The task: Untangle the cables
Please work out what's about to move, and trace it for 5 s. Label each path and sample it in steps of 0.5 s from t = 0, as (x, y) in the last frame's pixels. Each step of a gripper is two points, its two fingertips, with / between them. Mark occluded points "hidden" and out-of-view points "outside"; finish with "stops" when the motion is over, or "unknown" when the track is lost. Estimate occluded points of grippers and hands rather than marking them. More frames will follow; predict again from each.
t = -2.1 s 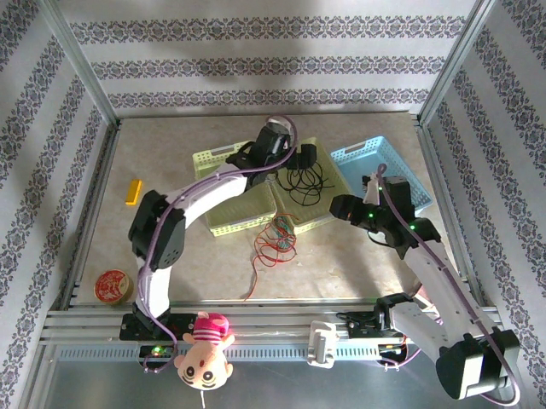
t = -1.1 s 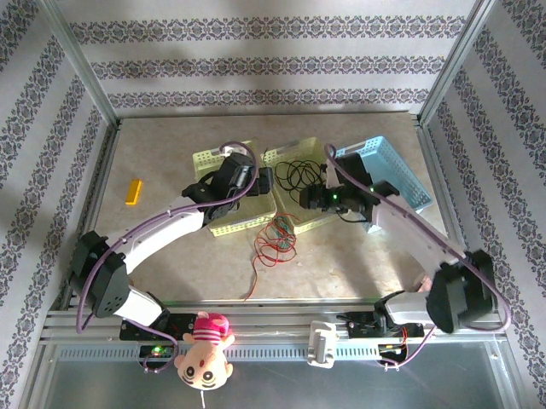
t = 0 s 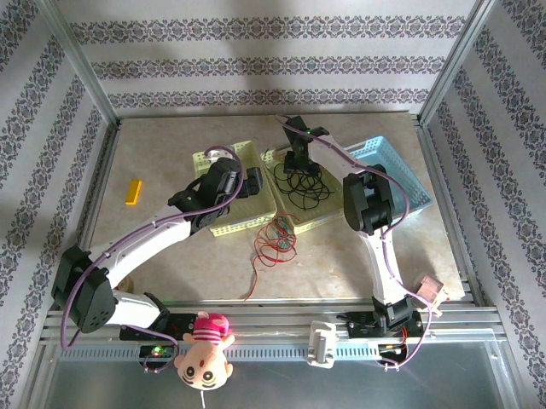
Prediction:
yellow-green plastic basket: (307, 186) (310, 189) (312, 191) (312, 191) (312, 191) (305, 174) (303, 170) stops
black cable: (301, 184) (304, 190) (307, 196) (308, 198) (308, 198) (301, 181) (300, 176) stops
short red cable: (276, 235) (276, 235) (276, 235) (276, 235) (276, 235) (276, 234) (276, 234) (276, 234) (276, 234) (333, 209) (328, 213)
thin red cable: (278, 233) (278, 233) (278, 233) (278, 233) (278, 233) (277, 233) (277, 233) (277, 233) (277, 232) (331, 201) (323, 203)
green cable: (282, 233) (282, 233) (282, 234) (282, 234) (282, 234) (281, 233) (281, 233) (281, 233) (281, 231) (333, 204) (327, 208)
robot's left gripper: (222, 177)/(254, 173) (224, 174)/(256, 171) (225, 174)/(256, 170) (229, 177)/(260, 174) (232, 181)/(263, 178) (246, 194)/(276, 196) (243, 197)/(273, 200) (242, 195)/(272, 197) (247, 198)/(277, 201) (270, 210)/(297, 220) (285, 210)/(308, 227)
robot's right gripper: (293, 171)/(309, 173) (298, 179)/(314, 180) (306, 189)/(323, 190) (312, 182)/(330, 185) (316, 249)/(333, 249) (303, 219)/(317, 222) (297, 202)/(312, 202) (295, 217)/(307, 217) (301, 206)/(301, 206) (336, 166)/(336, 166) (329, 165)/(329, 165)

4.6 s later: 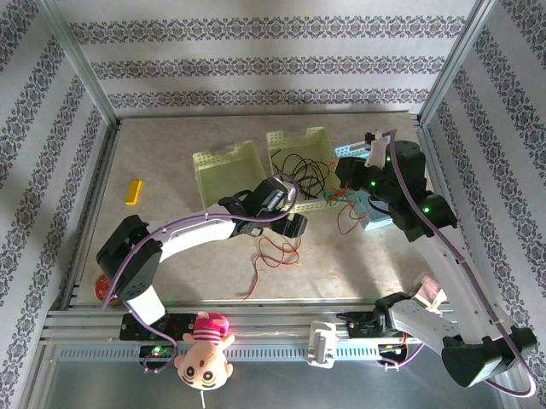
short red cable: (345, 204) (324, 215) (307, 224) (305, 228) (304, 236) (302, 235) (300, 236) (299, 236) (297, 237) (294, 237) (287, 231)
thin red cable: (341, 194) (318, 206) (300, 216) (301, 223) (302, 232) (300, 229) (298, 229) (296, 231) (292, 231) (289, 232) (282, 230)
green cable: (343, 199) (323, 210) (307, 221) (308, 228) (309, 235) (307, 231) (304, 233) (300, 233) (295, 234) (291, 234) (283, 231)
robot's left gripper: (275, 212)/(301, 224) (283, 208)/(304, 224) (281, 205)/(299, 219) (280, 206)/(302, 226) (295, 206)/(309, 219) (302, 215)/(302, 215) (294, 223)/(294, 223) (290, 229)/(290, 229) (287, 234)/(287, 234) (286, 234)/(286, 234) (279, 222)/(279, 222)
robot's right gripper: (336, 163)/(336, 163) (326, 167)/(326, 167) (316, 185)/(316, 185) (318, 189)/(318, 189) (317, 204)/(317, 204) (319, 207)/(332, 214) (314, 225)/(328, 231) (309, 222)/(322, 227) (299, 222)/(312, 226) (294, 222)/(302, 224) (310, 222)/(310, 222)

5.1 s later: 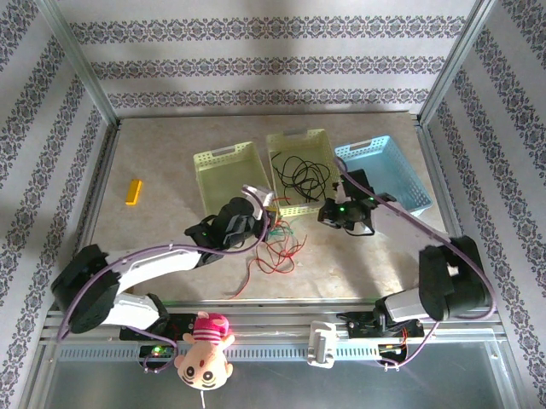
short red cable: (286, 230) (282, 203) (292, 207) (301, 212) (305, 209) (300, 194) (294, 180) (258, 175) (246, 187) (234, 200) (230, 183)
thin red cable: (280, 230) (277, 213) (290, 214) (303, 216) (309, 219) (306, 225) (303, 231) stops
green cable: (281, 230) (281, 210) (293, 212) (306, 215) (313, 219) (311, 224) (310, 229) stops
robot's left gripper: (275, 212)/(275, 212) (281, 194)/(281, 194) (288, 198)/(288, 198) (299, 209)/(299, 209) (312, 200)/(312, 200) (313, 194)/(313, 194) (294, 161)/(294, 161) (254, 136)/(254, 136) (209, 131)/(209, 131) (232, 174)/(232, 174) (244, 181)/(244, 181)
robot's right gripper: (319, 219)/(319, 219) (308, 223)/(321, 224) (296, 219)/(311, 218) (300, 215)/(302, 215) (321, 219)/(321, 219) (321, 216)/(329, 218) (330, 217)/(343, 222) (332, 204)/(348, 209) (329, 209)/(345, 214) stops

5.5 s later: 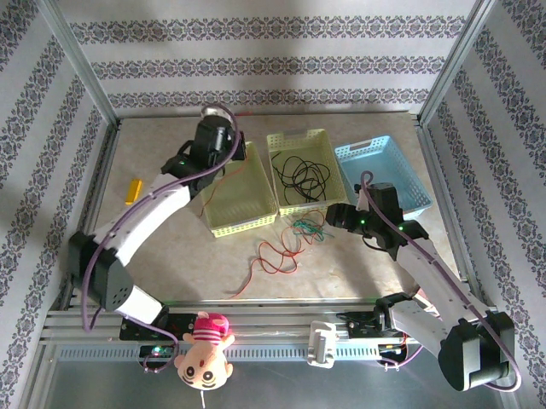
short red cable: (227, 166) (243, 115) (257, 115) (251, 112) (239, 113) (229, 137) (230, 177) (229, 194) (224, 200) stops
robot's left gripper: (237, 137)/(237, 137) (238, 108)/(238, 108) (249, 109)/(249, 109) (233, 92)/(233, 92) (229, 83)/(229, 83) (213, 103)/(213, 103) (226, 181)/(226, 181) (225, 188)/(241, 185) (210, 162)/(238, 159) (288, 220)/(307, 237) (273, 247)/(287, 263)

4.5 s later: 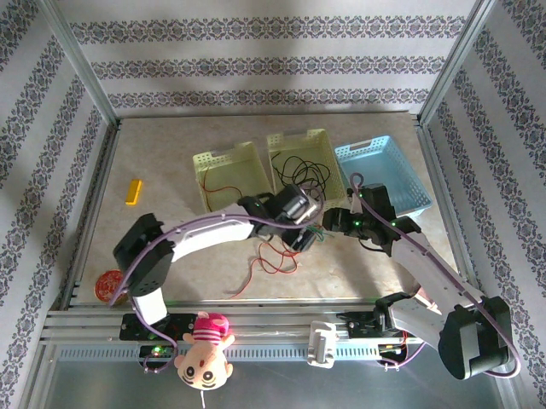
long red cable: (270, 265) (268, 265) (262, 252) (249, 221) (236, 189) (238, 188) (239, 190) (240, 190) (240, 190) hidden hidden
thin red cable: (303, 231) (303, 231) (303, 231) (303, 231) (303, 231) (303, 231) (303, 231) (303, 231) (303, 231) (311, 213) (295, 186)
robot's left gripper: (288, 221)/(308, 238) (273, 247)/(286, 264) (281, 248)/(281, 248) (275, 169)/(275, 169) (238, 157)/(238, 157) (233, 170)/(256, 177) (295, 233)/(307, 248) (304, 244)/(309, 252) (302, 248)/(302, 248) (316, 178)/(316, 178) (317, 163)/(317, 163)

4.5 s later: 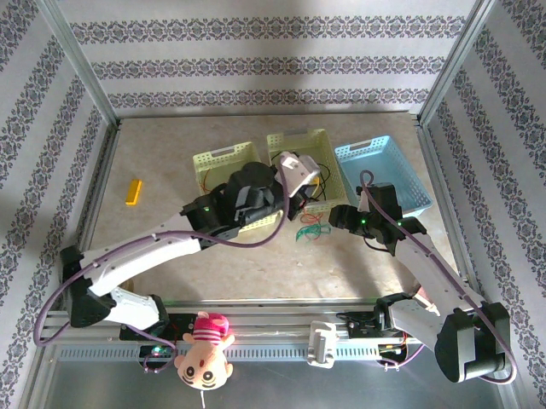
thin red cable: (311, 213) (295, 186) (279, 158) (264, 137) (246, 139) (229, 141) (217, 170) (226, 185) stops
green cable: (312, 231) (301, 234) (290, 237) (281, 239) (280, 238) (279, 236) (279, 236) (279, 236) (279, 236) (280, 235) (282, 231)
robot's left gripper: (316, 179)/(316, 179) (317, 163)/(317, 163) (282, 110)/(282, 110) (279, 96)/(279, 96) (253, 80)/(253, 80) (213, 85)/(213, 85) (216, 112)/(216, 112) (208, 160)/(237, 158) (252, 203)/(277, 214) (261, 223)/(281, 234) (268, 221)/(287, 232)
robot's right gripper: (332, 216)/(349, 221) (326, 216)/(342, 221) (330, 212)/(347, 216) (312, 220)/(328, 221) (312, 218)/(329, 219) (312, 216)/(329, 216) (312, 217)/(329, 217) (308, 222)/(326, 221) (295, 230)/(311, 228) (292, 237)/(302, 235) (305, 230)/(305, 230)

